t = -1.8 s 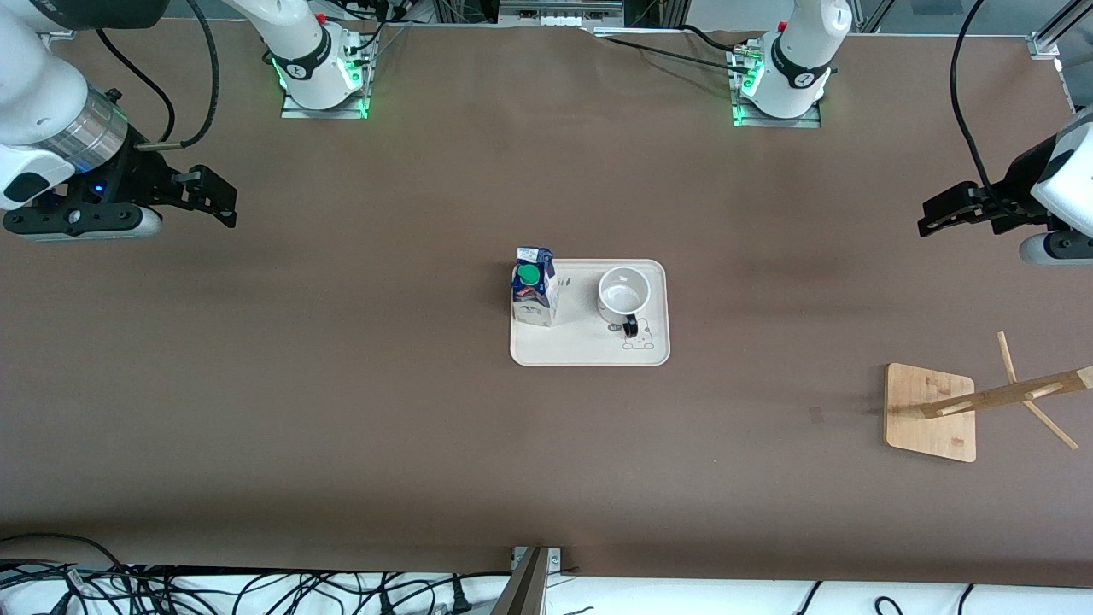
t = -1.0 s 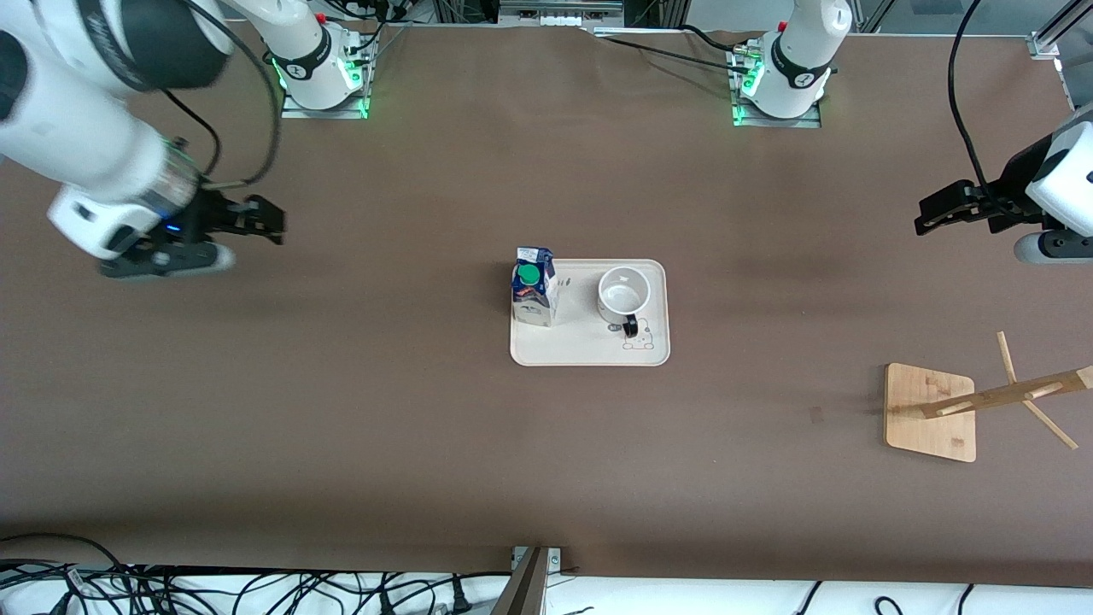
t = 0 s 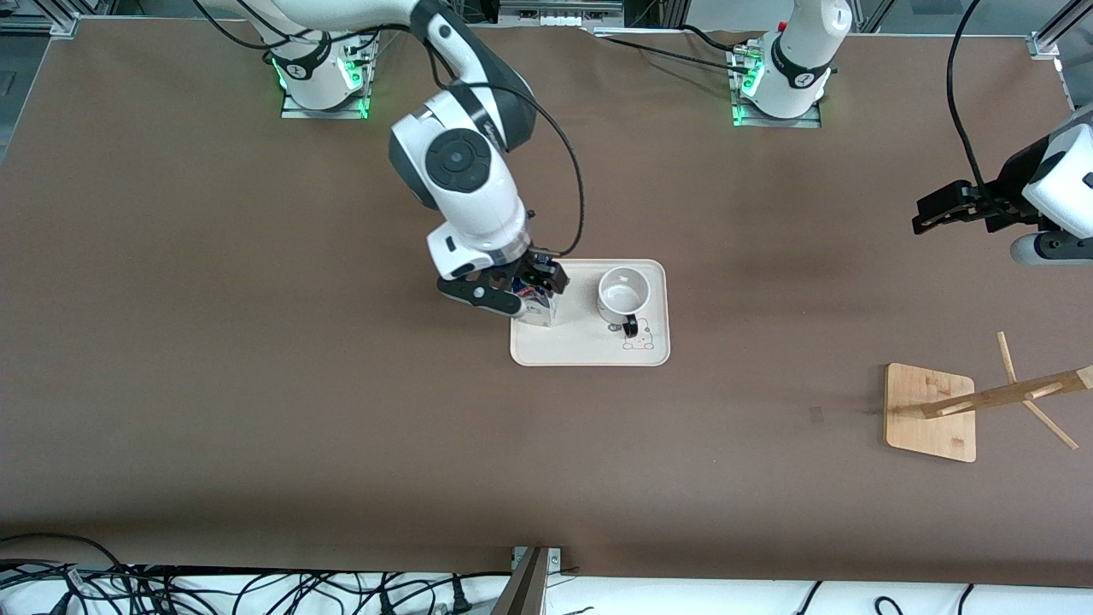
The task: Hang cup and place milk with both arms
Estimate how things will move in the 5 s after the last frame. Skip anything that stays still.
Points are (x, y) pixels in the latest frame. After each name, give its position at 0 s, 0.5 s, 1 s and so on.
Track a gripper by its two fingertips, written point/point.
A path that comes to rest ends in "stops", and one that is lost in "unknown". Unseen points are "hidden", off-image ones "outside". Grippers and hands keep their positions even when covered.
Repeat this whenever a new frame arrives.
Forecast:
blue and white milk carton: (535, 287) (535, 287) (536, 287) (466, 299) (389, 311) (314, 323) stops
robot's left gripper: (917, 227)/(985, 226) (918, 226)/(985, 224) (921, 226)/(987, 224) (893, 231)/(956, 230) (836, 223)/(898, 230) (713, 227)/(769, 247) (633, 248)/(685, 265) (588, 283)/(637, 293) (578, 292)/(625, 299) (575, 289)/(620, 290) (585, 290)/(610, 291)
robot's right gripper: (500, 275)/(548, 290) (516, 277)/(562, 293) (520, 279)/(548, 288) (494, 277)/(513, 283) (344, 308)/(366, 308) (287, 322)/(308, 319) (294, 325)/(322, 321) (266, 331)/(316, 325) (197, 301)/(256, 294) (150, 265)/(217, 258) (136, 268)/(204, 262)

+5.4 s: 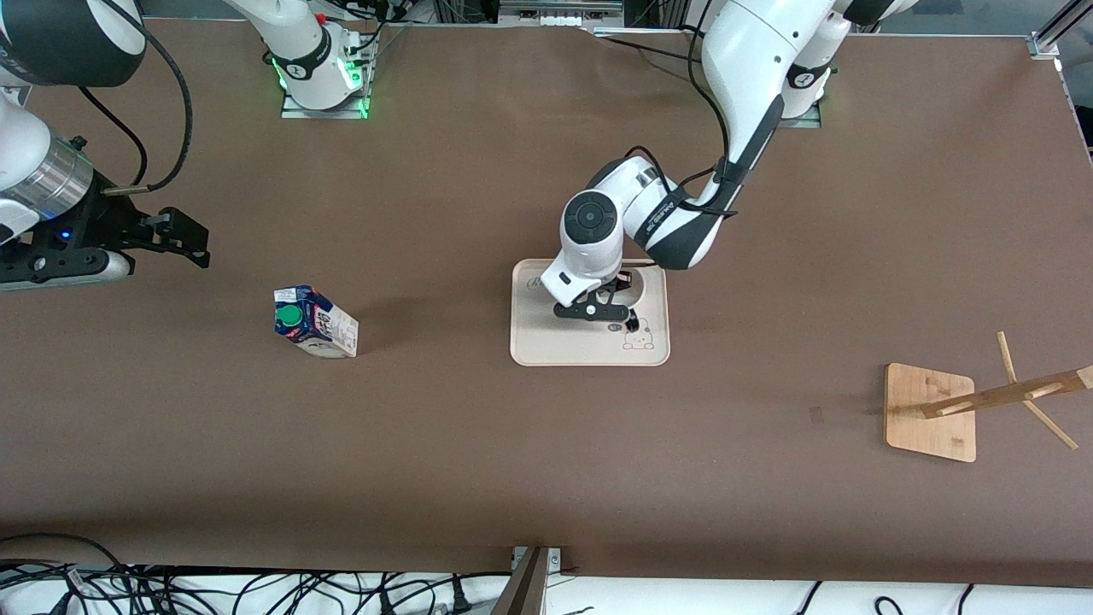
white smiley cup with black handle: (623, 296) (617, 297) (706, 306) (833, 343) (911, 364) (938, 378) (967, 381) (993, 376) (997, 360) (999, 375) (1004, 399)
robot's left gripper: (594, 290)/(597, 290) (584, 293)/(586, 293) (683, 295)/(686, 295) (799, 329)/(802, 329) (882, 353)/(885, 353) (910, 363)/(913, 363) (937, 365)/(941, 365) (969, 362)/(972, 362) (968, 346)/(971, 347) (976, 337)/(1001, 341) (959, 302)/(1013, 310)

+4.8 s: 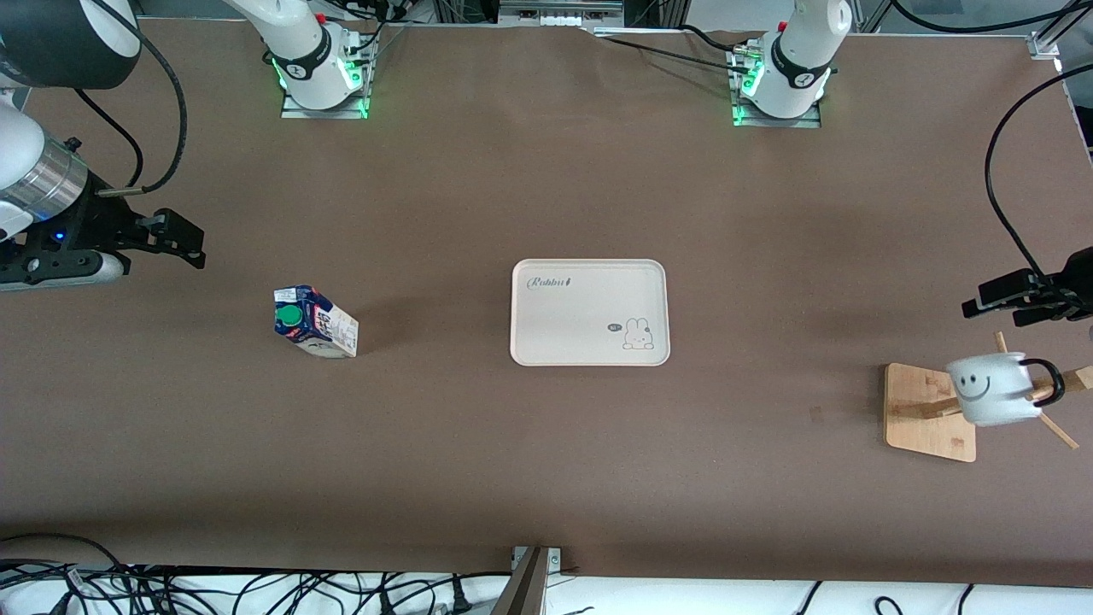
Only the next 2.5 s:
white smiley cup with black handle: (999, 388) (1011, 413) (1007, 406) (1003, 399) stops
robot's left gripper: (967, 313)/(1013, 321) (936, 283)/(996, 289) (920, 252)/(988, 256) (921, 233)/(992, 239) (913, 224)/(985, 231) (946, 206)/(1015, 209)

